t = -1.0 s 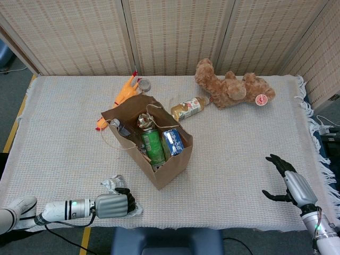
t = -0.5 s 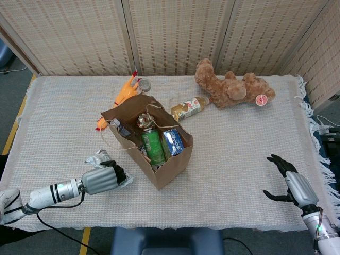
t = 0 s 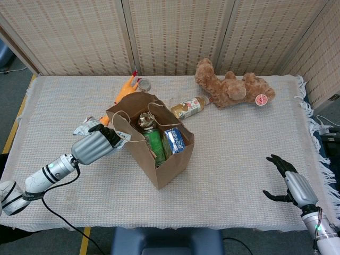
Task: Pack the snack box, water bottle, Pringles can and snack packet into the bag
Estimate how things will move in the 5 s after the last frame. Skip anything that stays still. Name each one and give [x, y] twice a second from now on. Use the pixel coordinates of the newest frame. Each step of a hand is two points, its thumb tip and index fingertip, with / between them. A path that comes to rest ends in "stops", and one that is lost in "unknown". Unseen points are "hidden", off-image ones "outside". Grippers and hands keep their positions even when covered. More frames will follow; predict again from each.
silver and green snack packet: [101, 135] [111, 118] [110, 111] [96, 107] [99, 104] [125, 120] [141, 135] [150, 147] stops
left robot hand: [99, 135]/[89, 130] [108, 120]/[96, 113] [107, 112]/[96, 106] [95, 108]/[82, 102] [97, 107]/[81, 100] [122, 124]/[107, 115] [137, 137]/[128, 125] [158, 150]/[177, 139] [123, 129]/[136, 110] [81, 139]/[93, 114] [64, 155]/[70, 129]
right robot hand: [263, 191]/[266, 158] [263, 191]/[267, 158] [263, 191]/[266, 158] [262, 192]/[265, 159] [261, 192]/[264, 159] [260, 193]/[262, 160] [259, 193]/[261, 160] [259, 193]/[260, 160] [259, 194]/[261, 161] [259, 196]/[260, 162] [259, 197]/[259, 163]

